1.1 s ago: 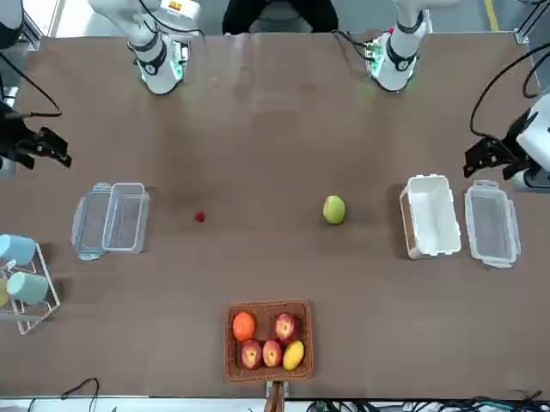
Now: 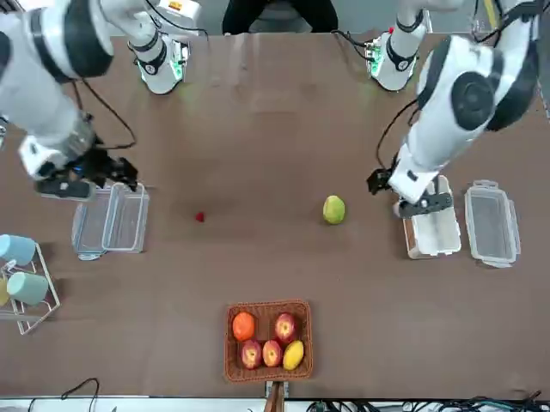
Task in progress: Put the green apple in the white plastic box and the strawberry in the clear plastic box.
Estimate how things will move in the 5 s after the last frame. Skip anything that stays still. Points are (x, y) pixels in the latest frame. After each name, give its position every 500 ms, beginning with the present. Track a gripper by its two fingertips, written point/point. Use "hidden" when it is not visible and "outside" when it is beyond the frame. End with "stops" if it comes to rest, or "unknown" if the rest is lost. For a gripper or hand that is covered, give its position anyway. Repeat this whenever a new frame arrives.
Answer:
green apple: (333, 209) (333, 209) (333, 209) (333, 209) (340, 209) (370, 207) (402, 207) (436, 210) (440, 211) (434, 210) (423, 206)
red strawberry: (199, 216) (199, 216) (199, 216) (199, 216) hidden hidden hidden (174, 216) (132, 214) (119, 217) (123, 220)
left gripper: (135, 190)/(133, 180) (186, 207)/(182, 200) (205, 218)/(199, 212) (206, 219)/(197, 214) (208, 216)/(195, 215) (207, 215)/(196, 214) (198, 215)/(190, 214) (181, 217)/(173, 214) (137, 215)/(129, 211) (124, 219)/(115, 214) (127, 221)/(118, 216)
right gripper: (371, 193)/(376, 185) (337, 199)/(347, 195) (324, 201)/(338, 202) (322, 207)/(342, 209) (329, 208)/(349, 211) (359, 205)/(378, 208) (390, 205)/(410, 206) (424, 210)/(444, 207) (428, 212)/(449, 207) (426, 211)/(445, 208) (431, 206)/(445, 198)

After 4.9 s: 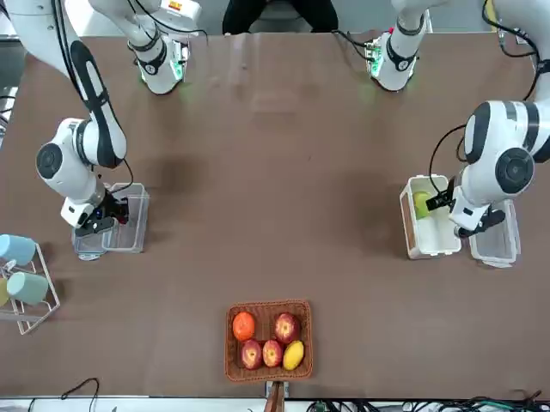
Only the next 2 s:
red strawberry: (122, 219) (128, 224) (131, 226) stops
left gripper: (126, 221)/(118, 216) (130, 220)/(120, 214) (131, 218)/(121, 212) (125, 214)/(117, 207) (117, 202)/(111, 194)
right gripper: (428, 209)/(443, 202) (445, 194)/(453, 185) (458, 168)/(463, 158) (464, 154)/(468, 145) (464, 153)/(468, 144)

